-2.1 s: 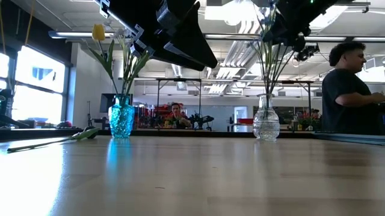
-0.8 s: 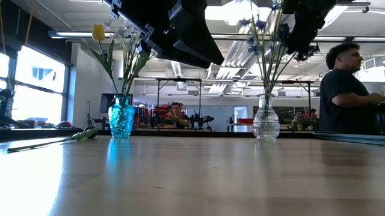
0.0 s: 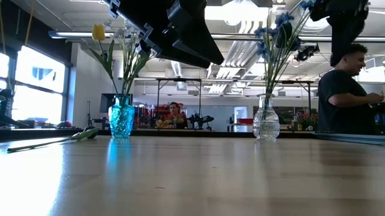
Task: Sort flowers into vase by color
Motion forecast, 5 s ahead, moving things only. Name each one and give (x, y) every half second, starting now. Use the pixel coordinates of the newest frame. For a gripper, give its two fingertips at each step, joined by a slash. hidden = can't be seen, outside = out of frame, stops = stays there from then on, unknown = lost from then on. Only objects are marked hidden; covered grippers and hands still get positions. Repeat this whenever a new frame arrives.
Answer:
black tulip: (61, 140) (61, 140) (61, 140) (61, 140) (64, 140) (67, 140) (70, 140) (76, 140) (85, 142) (80, 141) (89, 129)
robot's left gripper: (210, 65)/(220, 61) (210, 64)/(220, 61) (230, 38)/(240, 35) (192, 9)/(203, 1) (90, 92)/(101, 92) (65, 110)/(79, 116) (61, 136)/(76, 138) (75, 139)/(80, 139) (96, 117)/(99, 116) (88, 139)/(103, 139) (108, 132)/(109, 132)
robot's right gripper: (336, 53)/(340, 56) (304, 21)/(296, 35) (300, 33)/(298, 48) (307, 37)/(295, 57) (310, 81)/(303, 95) (305, 91)/(299, 104) (304, 92)/(298, 104) (303, 89)/(297, 103) stops

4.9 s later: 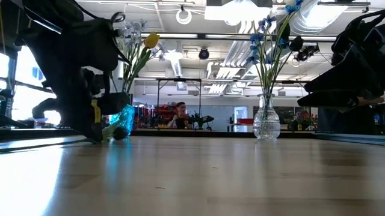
black tulip: (75, 141) (144, 81) (183, 26) (193, 29) (187, 29) (187, 28) (214, 31) (255, 33) (285, 35) (277, 44) (270, 54)
robot's left gripper: (98, 140)/(99, 140) (172, 63)/(172, 63) outside outside outside outside outside (204, 13)/(212, 7) (205, 20)/(213, 14) stops
robot's right gripper: (303, 89)/(297, 103) (315, 64)/(296, 83) (231, 18)/(229, 32) (199, 3)/(198, 9) (201, 6)/(200, 11) outside outside (259, 20)/(259, 20) (287, 2)/(287, 2) (271, 20)/(271, 20) (265, 48)/(265, 48)

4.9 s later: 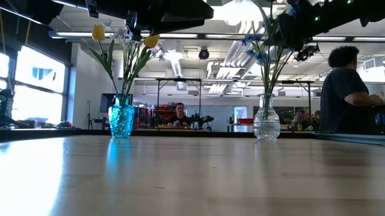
black tulip: (270, 51) (272, 65) stops
robot's left gripper: (205, 21)/(213, 15) (205, 21)/(213, 15) (205, 21)/(213, 15) (199, 23)/(208, 18) outside (85, 103)/(95, 102) outside outside (96, 121)/(103, 125) (84, 128)/(97, 130) (62, 131)/(84, 131)
robot's right gripper: (265, 43)/(265, 43) (262, 57)/(265, 58) (277, 42)/(281, 48) (300, 23)/(296, 38) (317, 40)/(300, 61) (318, 67)/(302, 80) (318, 73)/(302, 85) (318, 71)/(302, 84) (314, 70)/(300, 83) stops

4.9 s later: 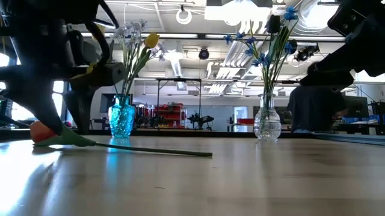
red-orange tulip: (101, 143) (102, 144) (122, 141) (126, 143) (113, 145) (98, 142) (139, 69) (149, 40) (166, 19) (128, 20) (122, 37)
robot's left gripper: (61, 129)/(84, 130) (67, 137)/(86, 139) (118, 120)/(131, 122) (100, 132)/(119, 131) (111, 144)/(126, 143) (119, 143)/(120, 143) (148, 41)/(148, 41) (169, 24)/(169, 24) outside outside (124, 22)/(124, 22)
robot's right gripper: (314, 70)/(300, 83) (314, 70)/(300, 83) (311, 69)/(299, 83) (311, 69)/(299, 83) (312, 71)/(299, 84) (312, 71)/(299, 84) (312, 71)/(299, 84) (304, 68)/(295, 81) (307, 63)/(296, 78) (304, 62)/(295, 76) (301, 56)/(292, 71)

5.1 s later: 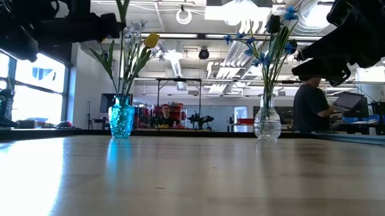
red-orange tulip: (122, 40) (124, 47) (126, 54) (122, 64) (119, 70) stops
robot's left gripper: (126, 26)/(126, 26) (130, 34)/(130, 34) (131, 40)/(131, 40) (127, 53)/(128, 52) (133, 59)/(138, 58) (128, 58)/(133, 59) (106, 50)/(110, 49) (95, 52)/(99, 50) (99, 41)/(102, 38) outside outside
robot's right gripper: (301, 55)/(292, 71) (301, 55)/(292, 71) (301, 55)/(292, 71) (301, 54)/(292, 70) (301, 54)/(292, 71) (301, 54)/(292, 71) (301, 54)/(292, 71) (301, 54)/(292, 71) (301, 54)/(292, 71) (317, 39)/(301, 60) outside/(365, 13)

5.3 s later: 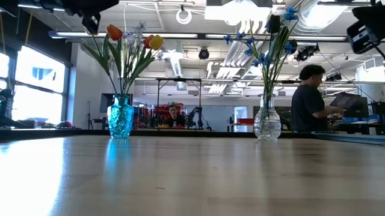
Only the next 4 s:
robot's left gripper: (120, 1)/(120, 1) (102, 19)/(102, 19) (95, 29)/(95, 29) (92, 34)/(92, 34) (92, 42)/(92, 42) stops
robot's right gripper: outside/(357, 11) (336, 2)/(335, 3) (317, 15)/(317, 15) (310, 32)/(310, 32) (301, 51)/(301, 51) (299, 65)/(298, 65) (303, 56)/(303, 56) (311, 49)/(311, 49) (311, 50)/(311, 50)

